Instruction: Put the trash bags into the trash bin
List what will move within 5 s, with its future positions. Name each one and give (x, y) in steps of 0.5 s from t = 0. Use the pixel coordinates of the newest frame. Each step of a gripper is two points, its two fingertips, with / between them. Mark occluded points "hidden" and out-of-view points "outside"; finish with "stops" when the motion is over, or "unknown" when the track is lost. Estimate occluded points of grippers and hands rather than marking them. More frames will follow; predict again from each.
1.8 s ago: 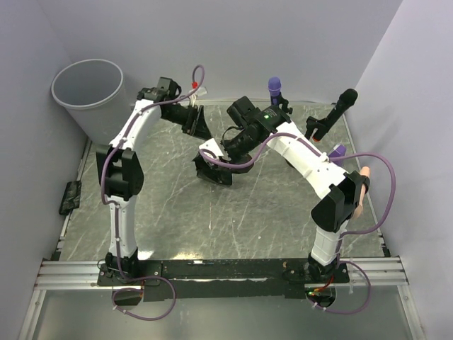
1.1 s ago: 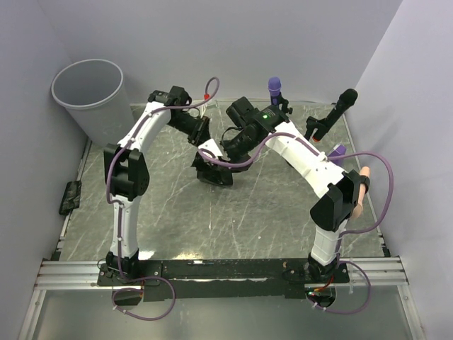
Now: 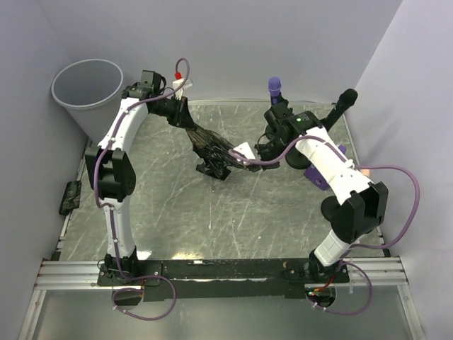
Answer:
black trash bag: (216, 152) (226, 164) (225, 159) (226, 160) (226, 158) (219, 156) (210, 154) (206, 152) (206, 151) (212, 144) (218, 144)
robot's left gripper: (196, 128)/(196, 128) (179, 114)/(189, 132) (212, 129)/(210, 152) (220, 142)/(219, 145) (205, 140)/(205, 140) (195, 136)/(195, 136) (197, 127)/(197, 127) (194, 124)/(194, 124) (194, 124)/(194, 124) (167, 110)/(174, 132) (172, 107)/(180, 130)
robot's right gripper: (253, 171)/(253, 171) (237, 145)/(237, 145) (235, 141)/(235, 141) (236, 143)/(236, 143) (249, 140)/(249, 140) (266, 145)/(266, 145) (227, 154)/(227, 136) (212, 159)/(212, 140) (209, 140)/(209, 140) (221, 133)/(221, 133) (222, 130)/(222, 130)

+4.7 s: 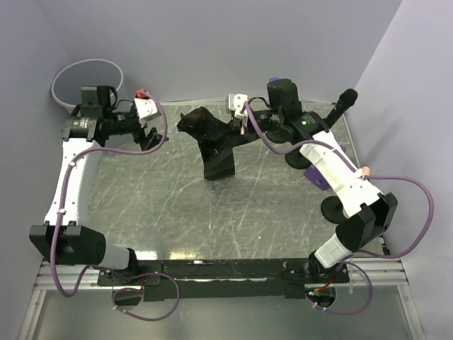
black trash bag: (216, 140) (219, 146) (224, 147) (244, 139) (240, 142) (237, 143) (224, 136) (214, 137) (214, 143) (215, 146) (213, 147)
robot's left gripper: (161, 115)/(169, 138) (179, 105)/(186, 129) (197, 128)/(197, 128) (163, 123)/(164, 125) (203, 102)/(207, 128) (215, 130)/(214, 139) (187, 129)/(187, 129) (164, 126)/(164, 126) (162, 120)/(162, 120) (163, 116)/(163, 116) (165, 113)/(165, 113)
robot's right gripper: (221, 131)/(221, 131) (221, 128)/(221, 128) (223, 125)/(223, 125) (251, 119)/(251, 119) (242, 128)/(242, 128) (239, 125)/(239, 125) (250, 127)/(250, 127) (260, 144)/(260, 144) (269, 161)/(269, 161) (277, 171)/(277, 171) (279, 172)/(277, 156)

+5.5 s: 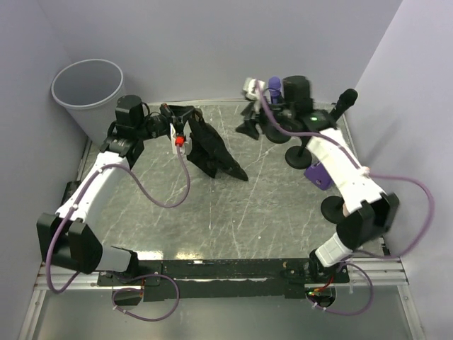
black trash bag: (210, 147) (210, 147) (211, 147) (212, 146) (227, 135) (239, 126) (241, 125) (241, 129) (239, 134) (237, 143) (236, 144)
robot's left gripper: (193, 109)/(193, 109) (198, 114)/(198, 114) (201, 119)/(201, 119) (198, 113)/(198, 113) (192, 92)/(193, 101) (166, 69)/(186, 81) (215, 119)/(226, 122) (229, 116)/(239, 113) (236, 123)/(244, 118) (231, 127)/(241, 121) (225, 135)/(236, 131)
robot's right gripper: (235, 130)/(241, 115) (206, 121)/(212, 106) (201, 124)/(206, 110) (206, 122)/(208, 118) (232, 121)/(232, 121) (243, 115)/(243, 115) (249, 114)/(249, 114) (247, 118)/(247, 118) (238, 124)/(238, 124) (237, 129)/(237, 129) (240, 128)/(240, 128)

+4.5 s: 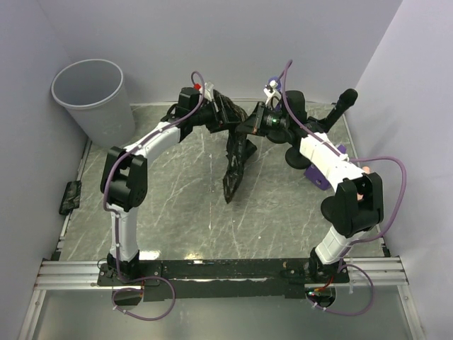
black trash bag: (237, 144) (236, 144) (239, 142) (243, 135) (243, 135) (242, 139) (250, 137) (250, 139) (251, 143) (251, 145) (245, 143)
robot's left gripper: (230, 127)/(241, 121) (225, 135)/(235, 131) (225, 133)/(225, 133) (204, 126)/(221, 123) (223, 134)/(242, 129) (231, 145)/(238, 143) (194, 133)/(200, 131) (233, 148)/(247, 144) (235, 145)/(251, 140) (238, 151)/(250, 146) (242, 148)/(242, 148)
robot's right gripper: (237, 128)/(237, 128) (241, 127)/(241, 127) (245, 125)/(245, 125) (251, 123)/(251, 123) (250, 123)/(250, 123) (249, 125)/(249, 125) (263, 125)/(263, 125) (261, 125)/(261, 125) (259, 129)/(259, 129) (255, 130)/(255, 130) (256, 127)/(256, 127)

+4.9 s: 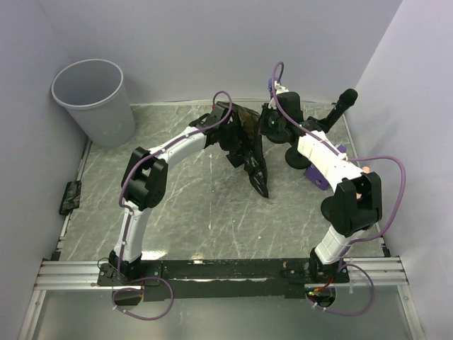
black trash bag: (249, 145) (232, 137) (225, 132) (211, 36) (220, 137) (222, 138) (209, 39) (216, 141) (221, 158) (208, 56) (211, 51)
robot's left gripper: (242, 148)/(243, 148) (210, 140)/(210, 140) (199, 123)/(199, 123) (176, 26)/(176, 26) (190, 167)/(190, 167) (194, 129)/(194, 129) (140, 9)/(140, 9) (184, 182)/(184, 182) (191, 143)/(191, 143) (150, 25)/(150, 25) (189, 155)/(189, 155)
robot's right gripper: (255, 127)/(255, 127) (260, 125)/(260, 125) (252, 116)/(252, 116) (246, 17)/(246, 17) (258, 167)/(258, 167) (245, 108)/(245, 108) outside (263, 188)/(263, 188) (246, 127)/(246, 127) (250, 18)/(250, 18) (244, 135)/(244, 135)

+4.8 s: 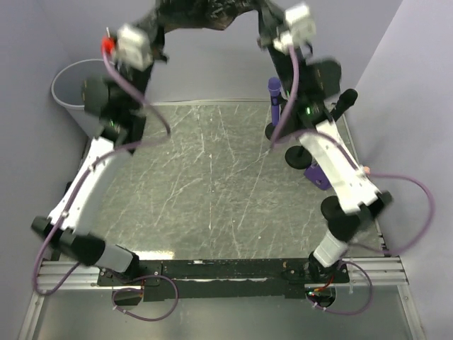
black trash bag: (207, 8) (215, 94) (221, 151) (211, 87) (213, 147) (218, 143) (203, 67) (207, 72) (222, 178) (213, 113) (204, 53)
robot's left gripper: (163, 2)/(163, 2) (187, 187)/(187, 187) (180, 132)/(180, 132) (150, 16)/(150, 16) (193, 168)/(193, 168) (185, 114)/(185, 114) (157, 19)/(157, 19) (193, 151)/(193, 151) (193, 150)/(193, 150) (168, 90)/(168, 90) outside
robot's right gripper: outside (254, 185)/(254, 185) (247, 121)/(247, 121) outside (250, 163)/(250, 163) (245, 96)/(245, 96) outside (250, 147)/(250, 147) (251, 140)/(251, 140) (251, 70)/(251, 70) outside

